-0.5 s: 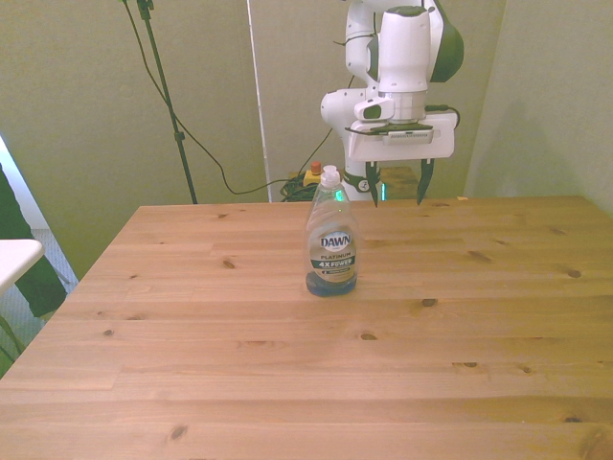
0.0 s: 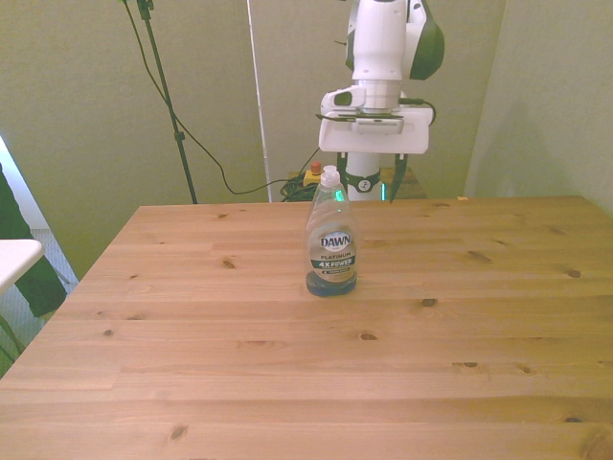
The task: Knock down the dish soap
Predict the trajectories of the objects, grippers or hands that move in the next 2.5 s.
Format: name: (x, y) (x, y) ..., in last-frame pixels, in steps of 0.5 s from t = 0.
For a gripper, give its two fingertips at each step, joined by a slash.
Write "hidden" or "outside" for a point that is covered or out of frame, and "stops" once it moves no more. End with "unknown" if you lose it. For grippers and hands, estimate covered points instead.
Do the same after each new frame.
clear Dawn dish soap bottle: (331, 240) (331, 240) (332, 240) (334, 249) (340, 287) (343, 356)
robot gripper: (346, 200)/(391, 203) (320, 201)/(359, 205) (321, 206)/(340, 208) (324, 219)/(328, 219) (324, 247)/(329, 248) (324, 269)/(329, 270)

